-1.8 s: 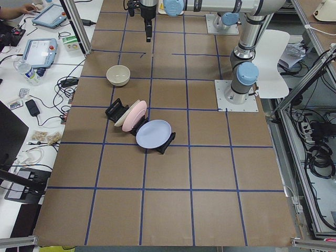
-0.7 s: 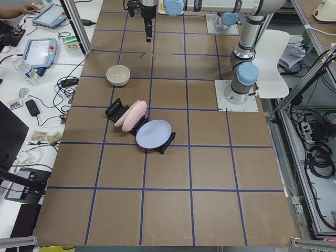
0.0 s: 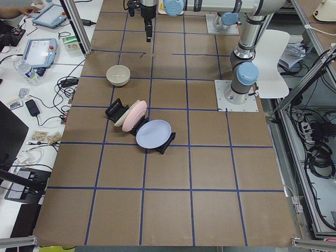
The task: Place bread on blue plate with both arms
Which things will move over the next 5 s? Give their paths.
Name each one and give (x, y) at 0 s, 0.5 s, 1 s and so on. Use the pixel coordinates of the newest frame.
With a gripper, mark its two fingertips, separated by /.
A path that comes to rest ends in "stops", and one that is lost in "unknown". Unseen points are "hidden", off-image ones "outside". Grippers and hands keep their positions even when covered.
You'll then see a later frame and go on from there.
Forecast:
robot's left gripper: (149, 42)/(147, 32) (149, 42)/(147, 32) (148, 45)/(146, 35) (148, 62)/(142, 51) (155, 94)/(144, 82) (164, 119)/(152, 109) (167, 137)/(155, 128) (167, 142)/(158, 134) (167, 144)/(160, 138) (167, 145)/(161, 141) (163, 144)/(163, 144)
robot's right gripper: outside outside outside outside (168, 2)/outside (168, 8)/(169, 2) (168, 10)/(168, 4) (169, 10)/(168, 6) (169, 7)/(169, 6) (168, 2)/(168, 1) outside

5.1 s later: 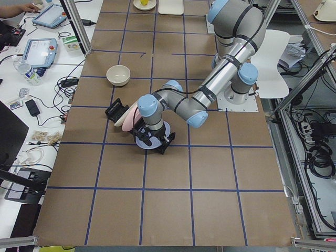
blue plate: (153, 134) (153, 133) (153, 105) (153, 74) (153, 44) (153, 42) (153, 46) (153, 49) stops
yellow ridged bread: hidden hidden hidden hidden hidden hidden hidden (157, 21) (157, 32) (157, 43) (156, 47)
robot's left gripper: (163, 143)/(163, 143) (164, 139)/(164, 139) (172, 120)/(172, 120) (171, 81)/(171, 81) (157, 49)/(157, 49) (149, 51)/(149, 51) (152, 56)/(152, 56) (149, 58)/(149, 57) (144, 55)/(148, 45) (152, 45)/(155, 34) (154, 41)/(156, 30)
robot's right gripper: outside outside outside outside outside (156, 8)/(155, 7) (156, 16)/(155, 15) (157, 24)/(157, 23) (157, 37)/(158, 36) (156, 45)/(156, 44) (155, 47)/(156, 43)

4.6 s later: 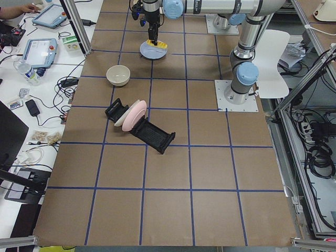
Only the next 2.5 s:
robot's right gripper: (156, 46)/(156, 45) (154, 46)/(155, 41) (147, 22)/(148, 17) outside outside outside

